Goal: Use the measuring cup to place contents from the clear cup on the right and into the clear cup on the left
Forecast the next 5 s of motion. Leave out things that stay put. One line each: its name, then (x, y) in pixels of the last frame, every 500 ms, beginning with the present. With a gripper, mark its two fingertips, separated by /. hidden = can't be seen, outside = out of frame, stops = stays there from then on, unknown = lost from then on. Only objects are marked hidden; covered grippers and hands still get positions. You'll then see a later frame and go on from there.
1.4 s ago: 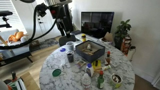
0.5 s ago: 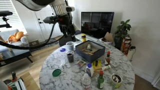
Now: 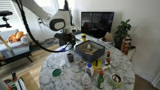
gripper: (73, 47)/(67, 45) (74, 47)/(67, 45) (71, 51)/(64, 48) (67, 61)/(60, 56) (66, 62)/(59, 57) (63, 68)/(57, 63) (66, 68)/(60, 63) (65, 67)/(60, 64) (64, 67)/(61, 65) (63, 66)/(62, 66) (64, 66)/(61, 65)

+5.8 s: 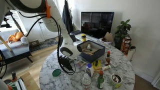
small clear measuring cup: hidden hidden hidden hidden (62, 54) (68, 54) (70, 53) (70, 53) (70, 54) (70, 54) (69, 55)
gripper: (63, 66)/(58, 62) (62, 65)/(60, 64) (59, 63)/(59, 63) (56, 60)/(56, 59) (59, 55)/(59, 55) (66, 55)/(66, 55) (68, 54)/(67, 54) (68, 55)/(68, 55) (68, 56)/(68, 56) (68, 56)/(68, 56) (67, 56)/(67, 56)

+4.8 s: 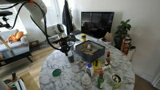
small clear measuring cup: (70, 54) (68, 55) (69, 55) (70, 54) (70, 54) (70, 54) (70, 54) (70, 53) (70, 51) (70, 49) (70, 47)
gripper: (68, 56)/(67, 56) (66, 57)/(66, 57) (67, 56)/(67, 56) (67, 56)/(67, 56) (68, 55)/(68, 55) (68, 55)/(68, 55) (69, 55)/(69, 55) (69, 54)/(69, 54) (68, 52)/(68, 52) (68, 51)/(68, 51) (68, 47)/(68, 47)

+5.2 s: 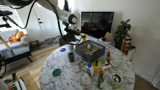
small clear measuring cup: (70, 46) (71, 44) (72, 42) (73, 41) (74, 41) (75, 40) (74, 40) (75, 40) (73, 41) (69, 42) (64, 45)
gripper: (67, 45)/(67, 45) (69, 43)/(68, 42) (71, 42)/(71, 42) (73, 42)/(72, 42) (73, 40)/(73, 40) (73, 40)/(73, 40) (72, 41)/(72, 41) (73, 40)/(73, 41) (74, 40)/(73, 40) (69, 41)/(68, 41) (65, 44)/(65, 44)

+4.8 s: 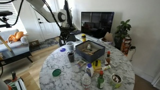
small clear measuring cup: (64, 45) (62, 46) (56, 50) (54, 52) (55, 53) (57, 55) (59, 57) stops
gripper: (65, 43)/(65, 43) (63, 45)/(63, 45) (56, 53)/(56, 52) (55, 54)/(54, 54) (56, 54)/(55, 54) (57, 54)/(57, 54) (60, 55)/(59, 55) (63, 50)/(58, 51) (64, 45)/(57, 45) (62, 39)/(55, 39) (60, 35)/(53, 35)

